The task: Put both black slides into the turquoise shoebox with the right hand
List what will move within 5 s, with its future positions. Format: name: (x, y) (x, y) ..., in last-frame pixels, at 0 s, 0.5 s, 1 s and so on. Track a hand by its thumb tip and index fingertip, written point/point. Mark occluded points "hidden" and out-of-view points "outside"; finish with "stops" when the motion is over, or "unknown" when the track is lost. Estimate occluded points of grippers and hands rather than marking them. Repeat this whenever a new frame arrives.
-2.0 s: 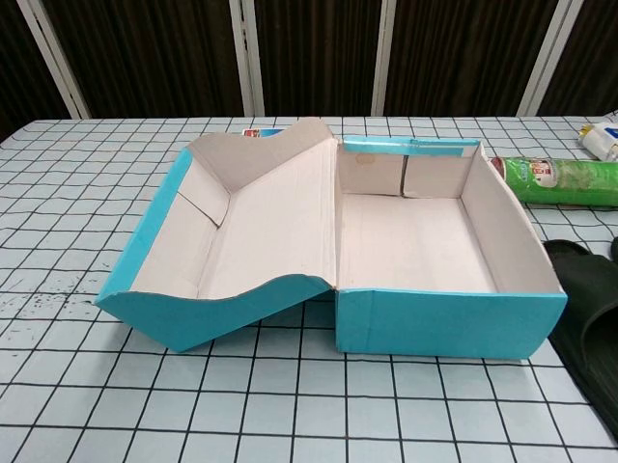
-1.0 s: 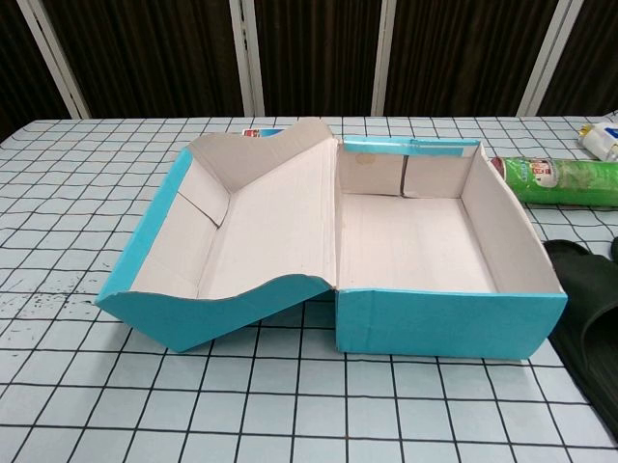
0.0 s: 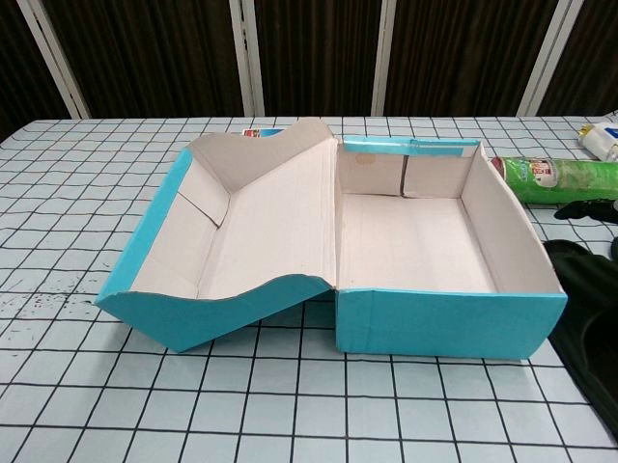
black slide: (601, 323) (601, 323) (601, 323) (597, 326) (604, 289) (614, 226) (604, 149) (538, 72) (458, 130) (411, 173) (389, 207)
right robot hand: (616, 316)/(554, 216) (594, 327)/(532, 225) (579, 327)/(526, 231) (566, 307)/(531, 249) (586, 273)/(554, 264) (610, 209)/(576, 197) (600, 125)/(569, 124) (512, 36)/(483, 43) (433, 81)/(420, 87) (398, 126)/(393, 116) (378, 162)/(373, 148)

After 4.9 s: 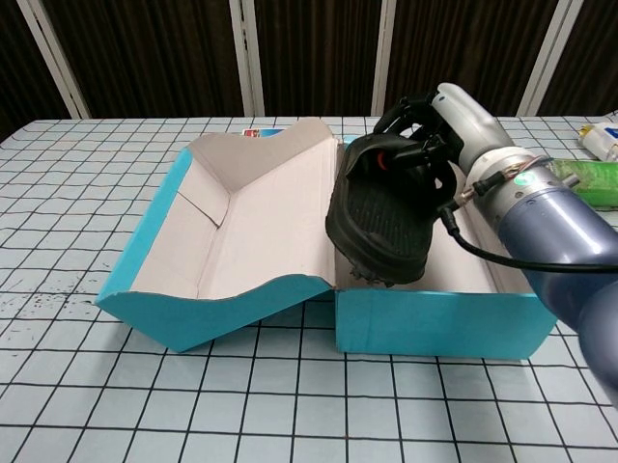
black slide: (388, 206) (394, 210) (391, 226) (398, 239) (405, 233) (407, 237) (387, 246) (374, 240) (374, 235) stops
turquoise shoebox: (336, 241) (336, 241) (336, 242) (336, 242) (335, 244) (334, 247) (329, 250) (322, 251) stops
right robot hand: (377, 160)/(373, 147) (382, 168)/(377, 154) (376, 190)/(372, 172) (382, 212)/(376, 192) (387, 204)/(378, 183) (387, 207)/(378, 184) (364, 219)/(358, 174) (365, 209)/(359, 149) (394, 159)/(392, 95) outside outside

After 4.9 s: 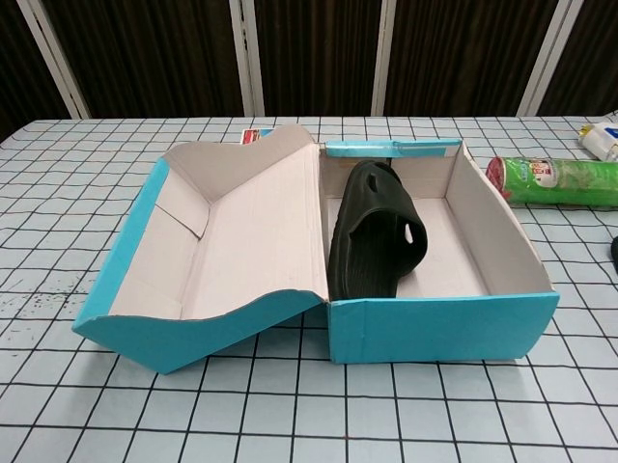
black slide: (616, 255) (616, 255) (616, 255) (614, 258) hidden hidden (585, 52) (483, 124) (462, 167) (442, 197) (430, 206)
right robot hand: outside outside outside outside outside outside outside (506, 157)/(500, 120) (488, 192)/(479, 158) (464, 220)/(459, 189) (445, 231)/(447, 200)

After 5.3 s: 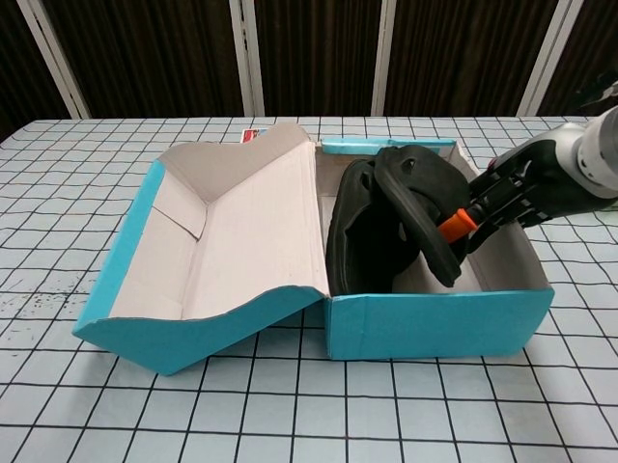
black slide: (370, 232) (376, 228) (381, 224) (383, 224) (375, 231) (370, 234) (375, 234) (368, 232) (375, 215) (378, 214) (361, 221)
black slide: (425, 209) (432, 219) (437, 226) (440, 230) (429, 233) (421, 233) (430, 234) (423, 226) (428, 203) (431, 202) (415, 209)
turquoise shoebox: (319, 248) (323, 246) (328, 244) (329, 244) (322, 249) (318, 252) (320, 253) (319, 248) (333, 226) (337, 223) (316, 232)
right robot hand: (436, 235)/(442, 205) (443, 254)/(449, 219) (449, 272)/(455, 229) (454, 288)/(457, 237) (443, 297)/(446, 239) (434, 298)/(436, 241) (441, 294)/(441, 241) (441, 285)/(438, 229) (442, 259)/(443, 196) (447, 257)/(450, 192) (433, 266)/(434, 199)

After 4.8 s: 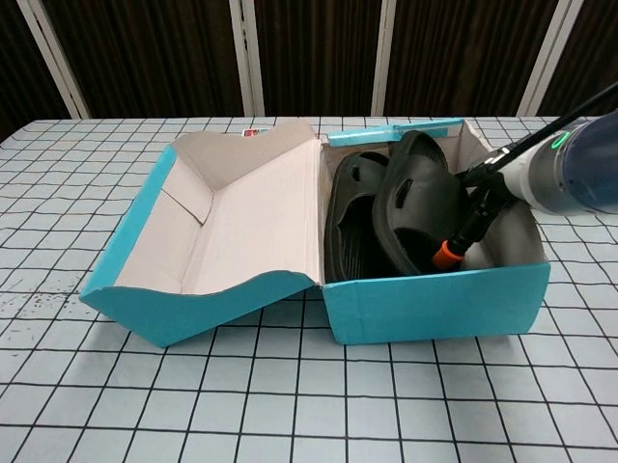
black slide: (364, 220) (356, 223) (362, 224) (366, 225) (368, 226) (368, 226) (368, 226) (369, 226) (366, 229) (354, 229) (350, 229)
black slide: (418, 207) (411, 210) (417, 210) (430, 213) (438, 214) (438, 214) (438, 214) (438, 222) (438, 234) (424, 226) (418, 223)
turquoise shoebox: (321, 231) (310, 235) (316, 235) (317, 238) (318, 240) (318, 240) (318, 240) (319, 241) (319, 244) (304, 246) (297, 247)
right robot hand: (435, 263)/(436, 198) (431, 270)/(431, 200) (442, 271)/(436, 198) (465, 245)/(460, 170) (480, 181)/(474, 143) (466, 109)/(461, 132) (431, 123)/(424, 140) (421, 169)/(416, 163) (413, 184)/(408, 169) (394, 148)/(394, 105) (502, 112)/(492, 50)

